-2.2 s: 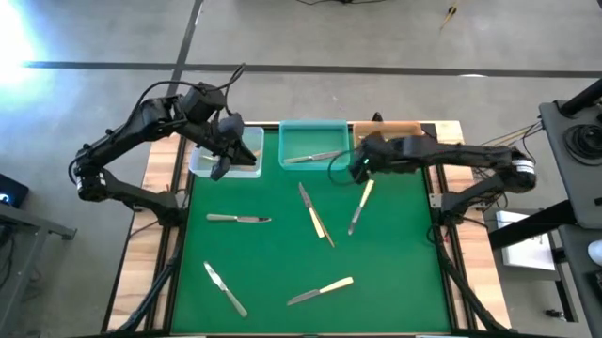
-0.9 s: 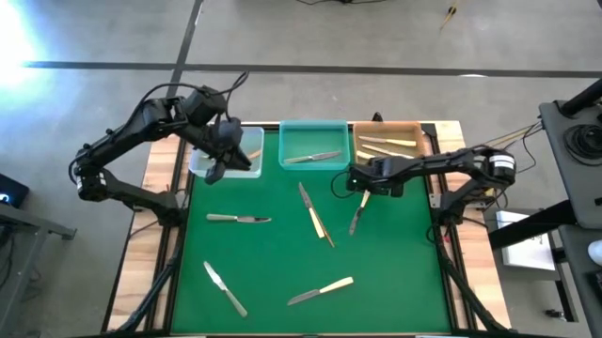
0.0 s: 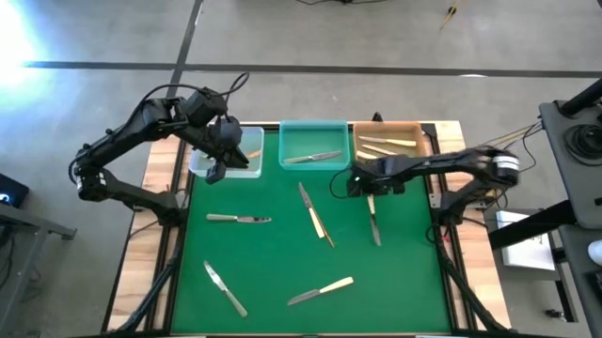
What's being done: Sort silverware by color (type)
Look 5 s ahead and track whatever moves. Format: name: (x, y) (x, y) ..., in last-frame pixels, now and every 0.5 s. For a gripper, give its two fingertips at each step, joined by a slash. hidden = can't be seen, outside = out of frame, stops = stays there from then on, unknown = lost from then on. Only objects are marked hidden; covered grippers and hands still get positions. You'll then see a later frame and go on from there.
cream-handled knife: (373, 213) (383, 180) (386, 152) (381, 148) stops
cream-handled knife: (311, 210) (311, 210) (311, 210) (311, 210) (311, 210) (311, 210) (311, 210) (311, 210) (308, 207) (297, 191) (343, 163)
robot's left gripper: (248, 164)/(247, 167) (263, 143)/(263, 146) (269, 134)/(269, 137) (269, 135)/(269, 137) (251, 157)/(252, 159) (252, 164)/(252, 166) (253, 163)/(253, 166) (253, 164)/(253, 166) (253, 166)/(253, 168) stops
robot's right gripper: (362, 189)/(366, 189) (379, 138)/(383, 136) (379, 124)/(381, 121) (375, 126)/(380, 120) (359, 156)/(366, 152) (331, 212)/(337, 208) (308, 229)/(314, 224) (311, 231)/(318, 226) (312, 235)/(318, 232) (309, 230)/(312, 227) (351, 157)/(354, 155)

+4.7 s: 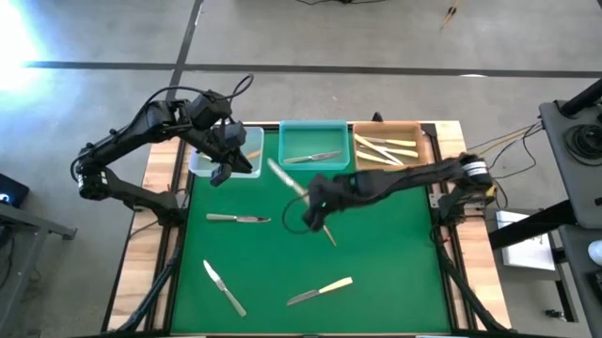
cream-handled knife: (293, 184) (376, 148) (384, 150) stops
slim copper-colored knife: (319, 218) (319, 218) (319, 218) (319, 218) (319, 218) (319, 218) (319, 218) (315, 220) (315, 220) (315, 196) (317, 169)
robot's left gripper: (251, 169)/(251, 172) (253, 167)/(252, 170) (253, 162)/(253, 164) (259, 157)/(259, 159) (250, 171)/(250, 173) (248, 168)/(249, 171) (241, 173)/(241, 176) (241, 173)/(241, 176) (242, 172)/(242, 175) (256, 177)/(255, 180) (292, 181)/(291, 184)
robot's right gripper: (311, 203)/(313, 200) (372, 149)/(374, 146) (392, 153)/(394, 150) (396, 160)/(402, 153) (371, 179)/(376, 173) (344, 215)/(349, 208) (322, 236)/(329, 230) (320, 235)/(327, 229) (325, 230)/(326, 229) (323, 216)/(323, 216) (334, 180)/(334, 179)

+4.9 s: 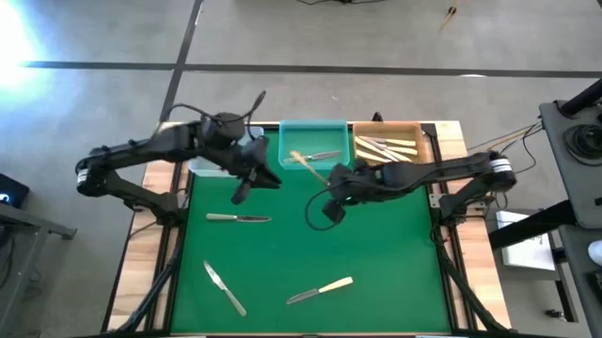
slim copper-colored knife: (315, 173) (325, 152) (328, 146) (323, 139) (318, 140) (310, 148) (309, 145) (302, 132) (275, 124) (229, 140) (240, 153)
robot's left gripper: (280, 183)/(280, 186) (314, 160)/(314, 163) (317, 160)/(317, 164) (317, 147)/(318, 157) (317, 141)/(320, 152) (318, 137)/(320, 149) (318, 141)/(318, 141) (317, 137)/(317, 137) (271, 114)/(271, 114) (234, 135)/(234, 135) (237, 140)/(239, 142)
robot's right gripper: (331, 187)/(331, 186) (343, 168)/(343, 168) (347, 161)/(347, 160) (339, 155)/(340, 154) (335, 157)/(335, 156) (328, 162)/(328, 161) (328, 161)/(329, 160) (328, 160)/(332, 154) (331, 164)/(337, 153) (333, 159)/(338, 149) (341, 168)/(347, 159)

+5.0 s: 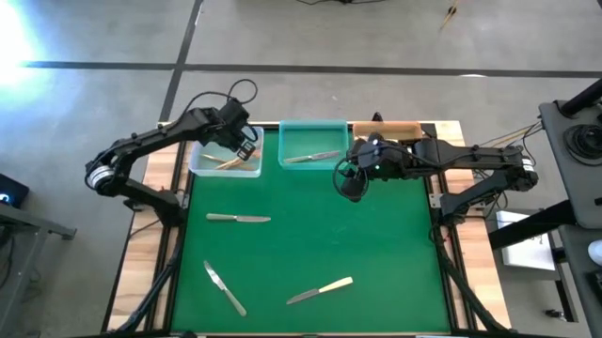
cream-handled knife: (321, 291) (321, 291) (321, 291) (321, 290) (320, 284) (338, 242) (362, 191) (385, 141) stops
robot's left gripper: (237, 140)/(239, 142) (272, 174)/(272, 176) (243, 234)/(242, 238) (240, 243)/(240, 247) (244, 245)/(244, 248) (260, 231)/(260, 235) (274, 206)/(275, 209) (298, 184)/(300, 187) (266, 205)/(268, 208) (233, 219)/(234, 223) (226, 218)/(227, 221)
robot's right gripper: (341, 168)/(347, 159) (350, 190)/(354, 181) (355, 270)/(354, 262) (344, 290)/(342, 282) (342, 287)/(342, 283) (353, 246)/(353, 242) (365, 174)/(367, 170) (392, 150)/(395, 147) (383, 154)/(391, 145) (373, 155)/(378, 148) (365, 162)/(371, 155)

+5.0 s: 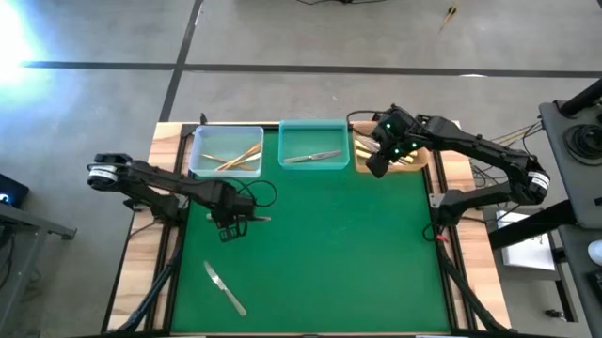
silver knife: (239, 219) (247, 217) (256, 215) (263, 215) (269, 218) (275, 220) (275, 219) (273, 217) (277, 210) (304, 178) (313, 161)
robot's left gripper: (226, 218)/(227, 221) (228, 219)/(229, 222) (230, 220)/(231, 221) (273, 207)/(274, 208) (257, 215)/(257, 215) (252, 231)/(252, 232) (254, 229)/(257, 234) (254, 232)/(258, 237) (256, 231)/(257, 232) (295, 202)/(295, 203) (301, 153)/(301, 153)
robot's right gripper: (365, 162)/(371, 155) (360, 168)/(366, 161) (359, 171)/(365, 163) (360, 171)/(365, 163) (367, 176)/(372, 168) stops

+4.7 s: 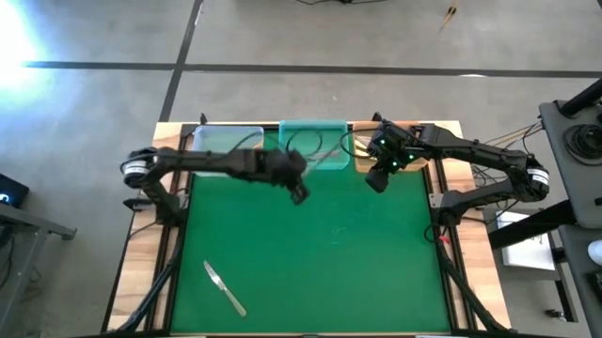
silver knife: (314, 165) (313, 159) (312, 152) (310, 146) stops
silver knife: (225, 288) (225, 288) (225, 288) (225, 288) (225, 288) (225, 288) (225, 288) (225, 288) (234, 285) (245, 281) (263, 269)
robot's left gripper: (301, 178)/(302, 178) (300, 149)/(300, 149) (295, 146)/(297, 148) (278, 173)/(281, 177) (252, 220)/(264, 224) (232, 260)/(246, 259) (231, 304)/(245, 304) (227, 309)/(241, 308) (233, 313)/(246, 311) (241, 308)/(243, 308) (258, 296)/(258, 296)

